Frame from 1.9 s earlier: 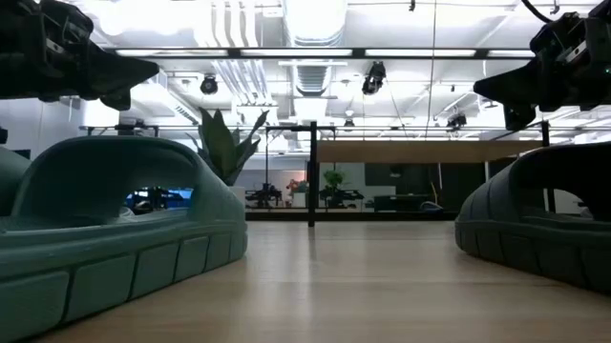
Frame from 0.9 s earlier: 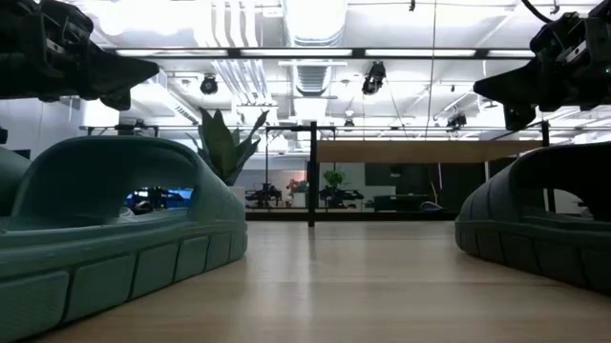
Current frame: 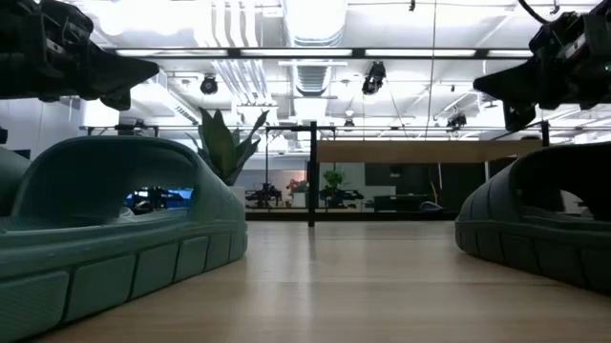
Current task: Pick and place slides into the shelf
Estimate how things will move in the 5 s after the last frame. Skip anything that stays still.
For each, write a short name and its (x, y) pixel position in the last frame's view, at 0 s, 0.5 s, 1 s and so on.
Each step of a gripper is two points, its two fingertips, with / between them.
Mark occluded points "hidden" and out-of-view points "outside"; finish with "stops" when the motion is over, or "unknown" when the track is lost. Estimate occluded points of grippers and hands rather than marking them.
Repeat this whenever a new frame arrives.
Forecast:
robot's left gripper: (157, 73)/(157, 73) (157, 73)/(157, 73) (157, 73)/(157, 73) (157, 73)/(157, 73) (157, 73)/(157, 73) (157, 74)/(157, 74) (157, 74)/(157, 74) (157, 74)/(157, 74) (157, 74)/(157, 74) (155, 36)/(155, 36) outside
robot's right gripper: (475, 82)/(475, 82) outside outside outside outside outside outside outside outside (599, 108)/(599, 108) (500, 78)/(501, 78)

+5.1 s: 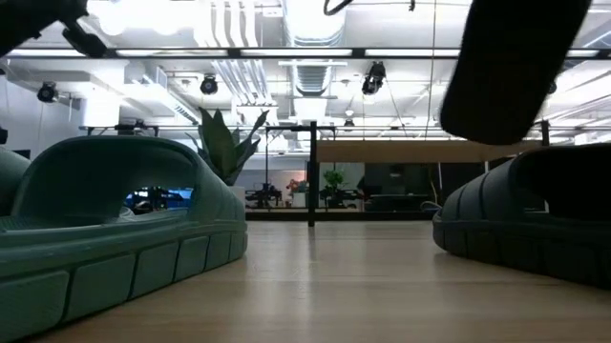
black slide sandal: (517, 52) (480, 68) (453, 97) (447, 120) (451, 126) stops
robot's left gripper: outside outside outside outside outside outside (306, 7)/(306, 7) outside outside outside (544, 56)/(584, 45)
robot's right gripper: (483, 77)/(484, 77) (440, 67)/(440, 66) (428, 93)/(428, 92) (425, 128)/(425, 127) (429, 135)/(428, 131) (452, 110)/(451, 104) (491, 37)/(498, 43) (518, 1)/(525, 17) outside outside outside

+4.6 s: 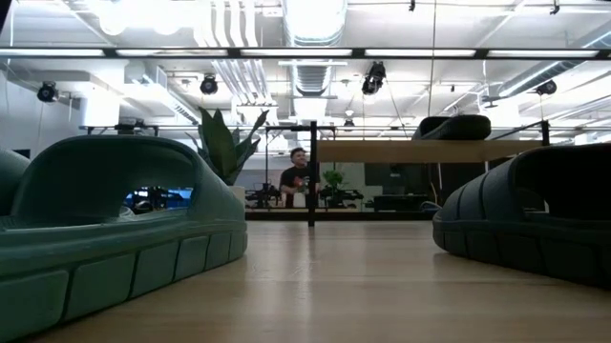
black slide sandal: (546, 218) (546, 218) (546, 218) (546, 218) (546, 219) (546, 221) (548, 218) (549, 206) (526, 142) (435, 52) (374, 63)
robot's left gripper: outside (540, 76)/(577, 67) (507, 125)/(535, 126) (507, 137)/(534, 140) (530, 134)/(562, 135) (490, 163)/(514, 168) (498, 176)/(519, 182) (499, 170)/(514, 175) (499, 156)/(500, 156) (392, 16)/(392, 16) (351, 73)/(351, 73)
robot's right gripper: outside outside outside outside outside outside outside outside outside outside outside/(528, 15)

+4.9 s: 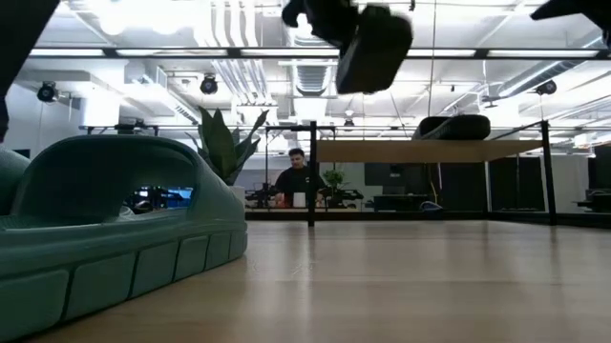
black slide sandal: (373, 51) (377, 108) (391, 125) stops
robot's left gripper: (351, 55)/(351, 55) (364, 101)/(364, 101) (377, 118)/(377, 118) (375, 116)/(379, 119) (389, 104)/(400, 108) (373, 63)/(383, 61) (377, 58)/(377, 58) (374, 66)/(374, 66) (374, 67)/(374, 67) (361, 88)/(361, 88) (349, 99)/(349, 99)
robot's right gripper: outside/(534, 16) (510, 12)/(517, 33) (512, 25)/(520, 43) (512, 25)/(519, 43) (512, 25)/(519, 43) (515, 36)/(522, 50) (536, 77)/(536, 77) (523, 71)/(523, 71) (486, 96)/(486, 96) (487, 128)/(487, 128) (476, 124)/(476, 124)

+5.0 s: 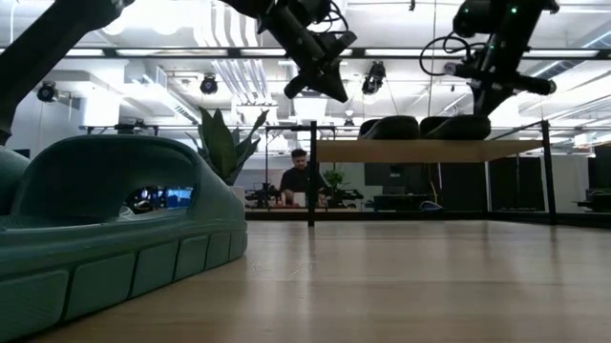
robot's left gripper: (349, 99)/(349, 99) (347, 100)/(347, 100) (345, 109)/(345, 109) (347, 116)/(347, 116) (349, 71)/(349, 71) (296, 56)/(296, 56) (269, 45)/(269, 45) (154, 28)/(154, 28) outside outside outside
robot's right gripper: (476, 124)/(476, 124) (477, 136)/(482, 135) (461, 144)/(467, 144) (468, 130)/(475, 129) (454, 95)/(458, 95) (435, 75)/(438, 77) (429, 55)/(431, 58) (446, 40)/(447, 44) (447, 46)/(447, 49) (445, 65)/(446, 68) (431, 64)/(433, 67)

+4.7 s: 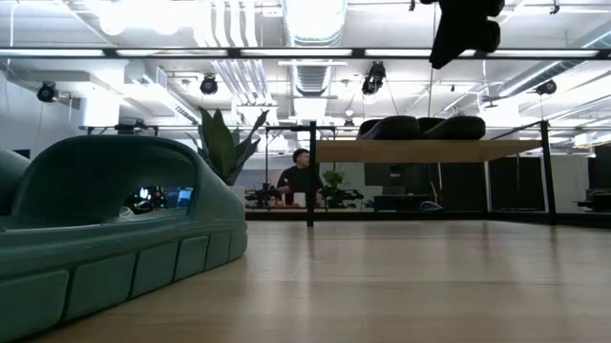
green slide sandal: (5, 212) (6, 202) (9, 188) (58, 123) (200, 68) (347, 111) (396, 162) (399, 199) (408, 208) stops
robot's left gripper: outside outside outside (48, 97)/(47, 97) (260, 102)/(260, 102) (346, 144)/(346, 144) (396, 174)/(396, 174) (389, 195)/(395, 200) (392, 174)/(408, 180) (294, 104)/(286, 100) (163, 41)/(106, 17)
robot's right gripper: (435, 63)/(436, 66) (431, 63)/(432, 67) (430, 64)/(432, 67) (425, 63)/(427, 66) (435, 18)/(437, 22) (469, 38)/(472, 40) (470, 38)/(473, 40) (471, 39)/(474, 41) (472, 43)/(475, 46) (472, 45)/(475, 47) (473, 49)/(475, 50)

